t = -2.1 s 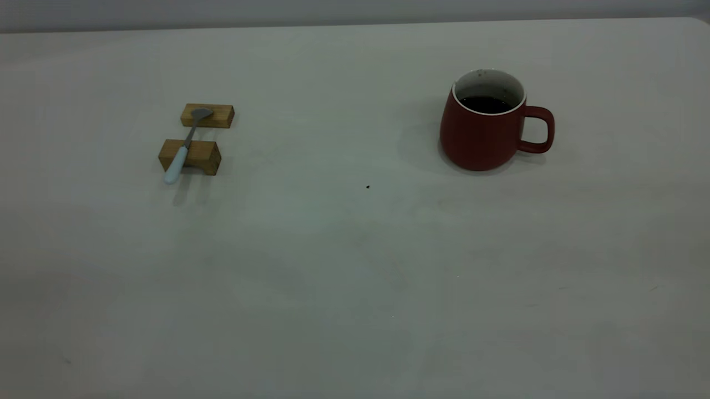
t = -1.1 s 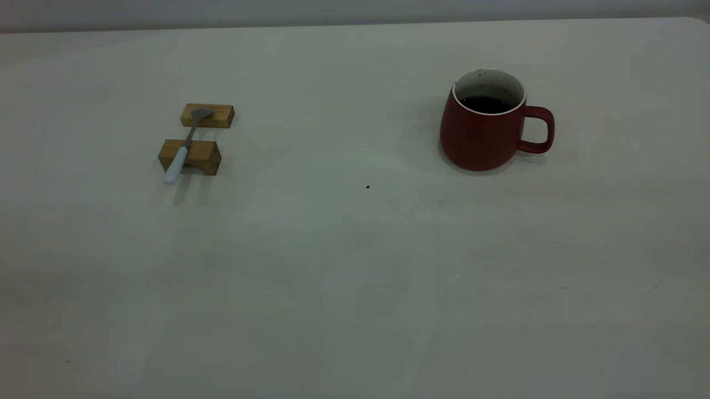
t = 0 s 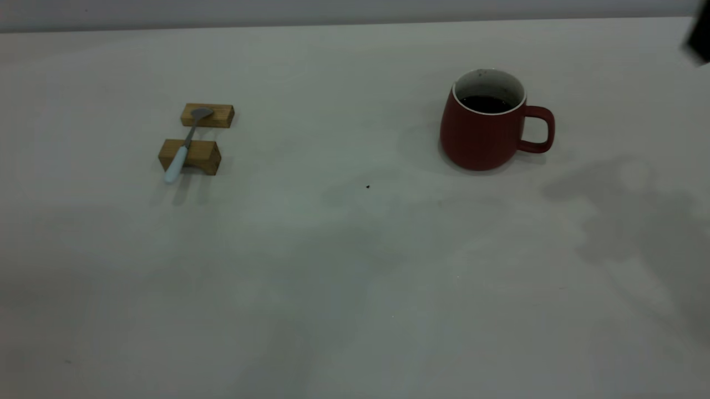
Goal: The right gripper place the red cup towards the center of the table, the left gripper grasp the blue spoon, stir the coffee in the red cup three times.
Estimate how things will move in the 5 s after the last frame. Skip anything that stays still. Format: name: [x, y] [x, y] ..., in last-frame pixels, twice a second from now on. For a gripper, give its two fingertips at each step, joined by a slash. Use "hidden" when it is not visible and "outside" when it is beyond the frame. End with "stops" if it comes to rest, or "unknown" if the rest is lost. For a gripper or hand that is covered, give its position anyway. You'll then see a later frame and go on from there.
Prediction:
red cup: [489, 122] [489, 122] [489, 122] [472, 121] [431, 122] [386, 123] [367, 124] stops
robot's right gripper: [690, 55]/outside [592, 113]/[601, 84] [543, 115]/[542, 82] [520, 138]/[516, 105] [448, 162]/[446, 128] [402, 145]/[406, 111] [402, 91]/[415, 66] [529, 9]/outside outside outside outside

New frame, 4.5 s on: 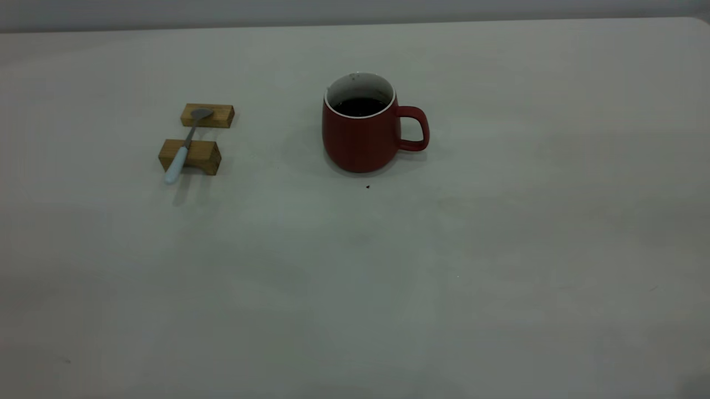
robot's left gripper: outside outside outside outside outside outside outside [10, 117]/[70, 111] [120, 135]/[168, 131] [138, 170]/[184, 166] [154, 182]/[194, 178]

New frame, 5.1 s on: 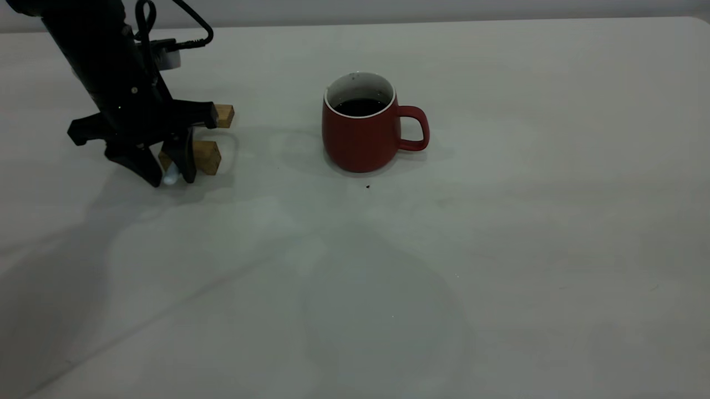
blue-handled spoon: [186, 146] [175, 127] [224, 34] hidden [340, 13] [365, 54] [359, 66] [354, 70] [358, 78] [364, 76] [368, 90]
robot's left gripper: [160, 181]/[193, 177] [168, 158]/[179, 157] [281, 26]/[289, 14] outside outside [399, 15]/[393, 10] [387, 45]/[382, 39] [420, 44]/[415, 38] [395, 67]/[391, 62] [417, 45]/[413, 39] [399, 69]/[396, 63]

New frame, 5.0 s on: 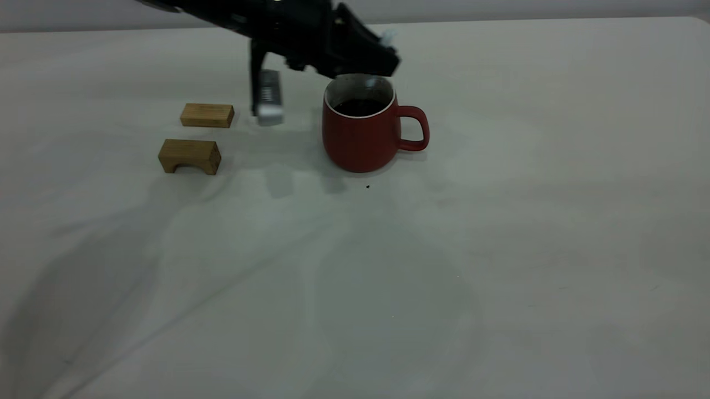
blue-handled spoon: [368, 90] [352, 81] [369, 92] [371, 90] [376, 92] stops
robot's left gripper: [399, 69]/[396, 63] [378, 62]/[374, 56] [399, 71]/[396, 66] [388, 101]/[386, 82] [351, 69]/[376, 25] outside outside outside outside outside outside

